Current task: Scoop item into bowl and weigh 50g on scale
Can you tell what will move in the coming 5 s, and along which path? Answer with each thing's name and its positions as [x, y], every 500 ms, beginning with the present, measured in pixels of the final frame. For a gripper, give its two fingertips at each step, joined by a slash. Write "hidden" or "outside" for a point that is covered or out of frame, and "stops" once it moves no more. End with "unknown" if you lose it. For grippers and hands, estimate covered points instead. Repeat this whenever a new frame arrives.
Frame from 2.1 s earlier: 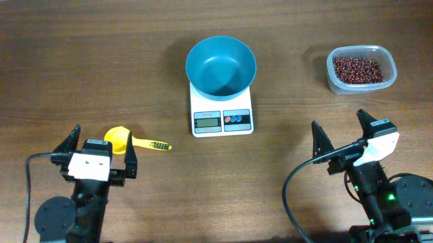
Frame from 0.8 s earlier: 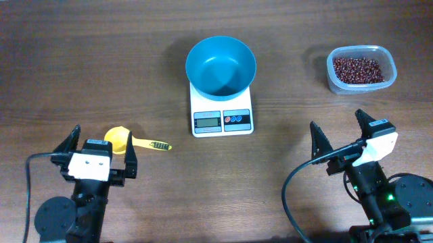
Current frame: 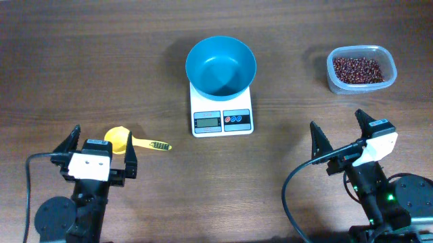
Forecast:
yellow measuring scoop: [131, 141] [131, 141] [131, 141] [131, 141] [131, 141] [132, 141] [132, 141] [133, 141] [135, 140] [130, 134] [155, 178]
robot's left gripper: [80, 127]/[129, 133] [80, 127]/[129, 133] [58, 117]/[115, 120] [29, 81]/[94, 86] [109, 113]/[153, 134] [72, 148]/[107, 115] [95, 159]/[125, 130] [100, 158]/[128, 131] [112, 144]/[117, 139] [110, 139]/[110, 139] [144, 195]/[144, 195]

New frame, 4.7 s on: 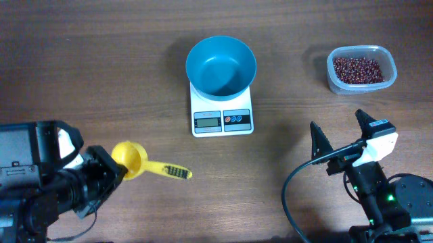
yellow measuring scoop: [144, 163] [163, 188] [170, 187] [160, 167] [152, 165] [155, 170] [167, 168] [178, 167] [186, 166] [193, 165] [200, 163]
robot's left gripper: [124, 167]/[124, 167] [147, 196]/[147, 196] [156, 195]/[156, 195] [153, 190]/[153, 190] [136, 177]/[136, 177] [137, 184]/[137, 184] [154, 180]/[154, 180] [164, 178]/[164, 178] [167, 177]/[167, 177] [167, 177]/[167, 177] [166, 176]/[169, 173]
robot's right gripper: [313, 123]/[356, 112] [313, 123]/[356, 112] [292, 143]/[286, 155] [289, 147]/[290, 148] [205, 166]/[219, 164] [178, 171]/[189, 165] [180, 166]/[188, 163] [184, 169]/[191, 167] [186, 170]/[190, 168] stops

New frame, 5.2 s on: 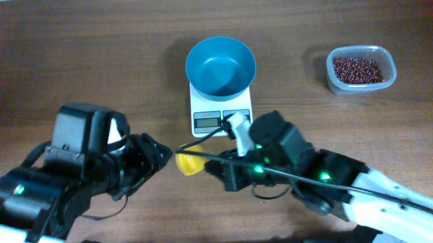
yellow measuring scoop: [202, 163] [307, 161] [376, 157] [383, 152] [389, 147] [393, 144] [393, 143] [385, 129] [363, 97] [352, 65] [372, 44]
robot's left gripper: [156, 167]/[171, 152] [182, 150]/[219, 140] [226, 139]/[226, 139] [233, 121]/[233, 121] [234, 113]/[235, 113] [232, 114]/[232, 114] [230, 116]/[230, 116] [224, 125]/[224, 125] [99, 101]/[111, 98] [59, 80]/[112, 73] [83, 96]/[135, 121]
robot's right gripper: [205, 167]/[205, 167] [354, 166]/[355, 166] [383, 173]/[383, 173] [395, 162]/[396, 162] [397, 161]/[397, 161] [397, 161]/[397, 161] [397, 160]/[397, 160] [397, 160]/[397, 160] [387, 153]/[388, 153] [356, 70]/[356, 71] [368, 50]/[368, 50]

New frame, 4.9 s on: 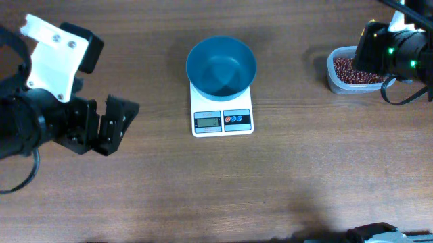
yellow measuring scoop: [373, 43] [369, 49] [368, 47] [372, 47] [372, 59] [378, 66] [370, 69] [366, 69] [366, 70] [369, 71] [364, 71]
robot's left gripper: [84, 84]/[137, 107] [122, 105]/[152, 142] [127, 119]/[154, 158] stops
robot's right gripper: [371, 49]/[371, 49] [362, 51]/[362, 51] [361, 44]/[362, 45] [384, 60]/[385, 60] [376, 62]/[376, 62] [376, 68]/[376, 68] [361, 71]/[361, 71] [362, 72]/[362, 72] [362, 76]/[362, 76] [376, 74]/[376, 74] [367, 74]/[367, 74]

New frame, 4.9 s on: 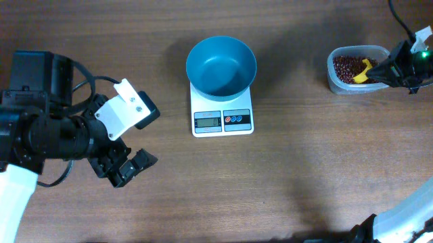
yellow measuring scoop: [365, 71] [359, 70] [365, 68] [371, 67] [374, 64] [381, 60] [388, 49] [326, 41] [285, 40] [248, 41] [249, 38]
robot's right gripper: [366, 74]/[367, 75] [361, 72]/[361, 72] [374, 81]/[374, 81] [380, 73]/[380, 73] [380, 71]/[380, 71] [390, 72]/[390, 72] [396, 59]/[396, 59] [340, 48]/[339, 48] [276, 50]/[276, 50] [258, 49]/[258, 49] [258, 46]/[258, 46]

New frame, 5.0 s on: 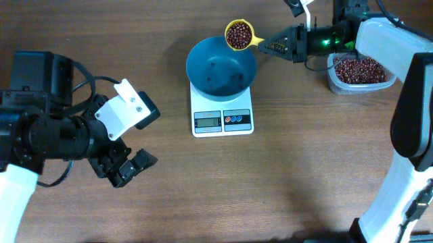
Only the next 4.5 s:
yellow measuring scoop: [249, 38] [239, 41] [240, 40] [242, 39] [236, 29] [234, 21] [237, 39] [240, 40] [271, 43] [344, 56]
robot's right gripper: [258, 46]/[258, 46] [249, 48]/[249, 48] [250, 47]/[250, 47] [252, 47]/[252, 47] [245, 44]/[245, 44] [246, 30]/[246, 30] [250, 43]/[250, 43] [244, 49]/[244, 49] [245, 47]/[245, 46] [397, 39]/[397, 39]

